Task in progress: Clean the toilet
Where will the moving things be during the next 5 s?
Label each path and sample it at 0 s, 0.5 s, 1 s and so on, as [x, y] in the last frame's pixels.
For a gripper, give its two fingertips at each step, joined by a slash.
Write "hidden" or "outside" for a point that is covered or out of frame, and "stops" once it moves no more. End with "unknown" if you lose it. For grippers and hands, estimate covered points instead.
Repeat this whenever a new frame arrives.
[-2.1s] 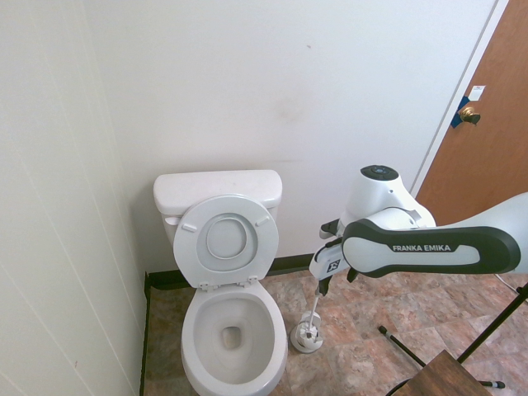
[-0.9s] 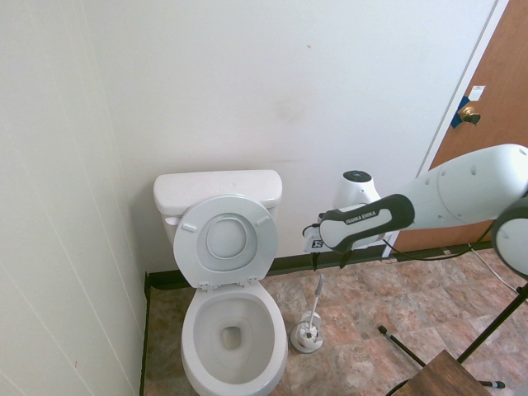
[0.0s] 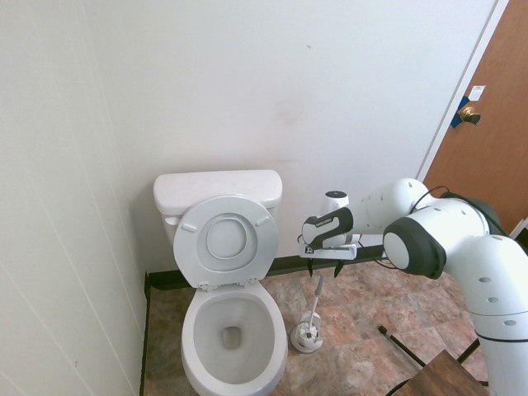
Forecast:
white toilet brush: [312, 314] [312, 314] [312, 314] [312, 314] [312, 314] [312, 312] [313, 309] [317, 302] [319, 290] [312, 280] [289, 289]
robot gripper: [311, 277]/[335, 278] [310, 288]/[333, 290] [308, 290]/[329, 291] [309, 289]/[326, 290] [314, 289]/[321, 290] [314, 290]/[320, 290] [316, 286]/[321, 287] [320, 279]/[326, 279] [324, 268]/[331, 268] [315, 261]/[323, 259] [289, 271]/[297, 269]

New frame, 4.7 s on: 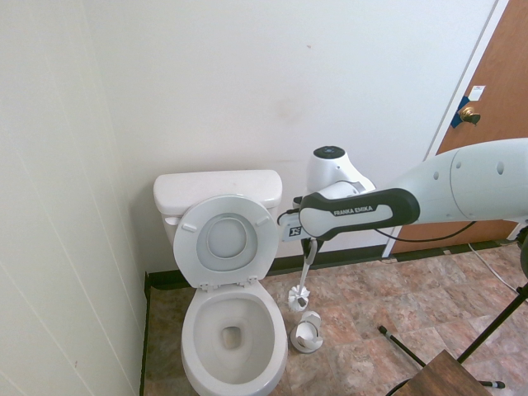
white toilet brush: [304, 278] [275, 298] [250, 306] [229, 309] [219, 310] [220, 322] [231, 332] [246, 328] [253, 313] [230, 310] [225, 310]
robot gripper: [306, 260]/[314, 258] [274, 281]/[282, 278] [249, 289]/[257, 286] [228, 295]/[235, 291] [217, 301]/[224, 297] [218, 314]/[225, 311] [232, 325]/[240, 322] [253, 318]/[262, 315] [266, 301]/[275, 299] [233, 293]/[241, 291] [226, 294]/[233, 292]

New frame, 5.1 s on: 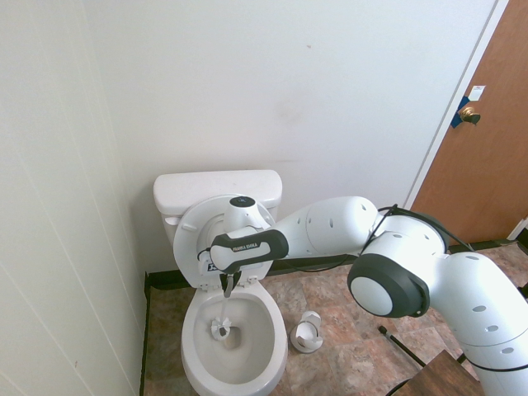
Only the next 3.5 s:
white toilet brush: [224, 310] [236, 299] [283, 276] [319, 275] [328, 293] [323, 302] [318, 309] [316, 312]
robot gripper: [224, 295]/[232, 292] [240, 281]/[248, 278] [291, 257]/[300, 254] [328, 256]/[335, 254] [332, 273]/[340, 272] [327, 282]/[334, 282] [322, 288]/[328, 289] [319, 291]/[325, 292]

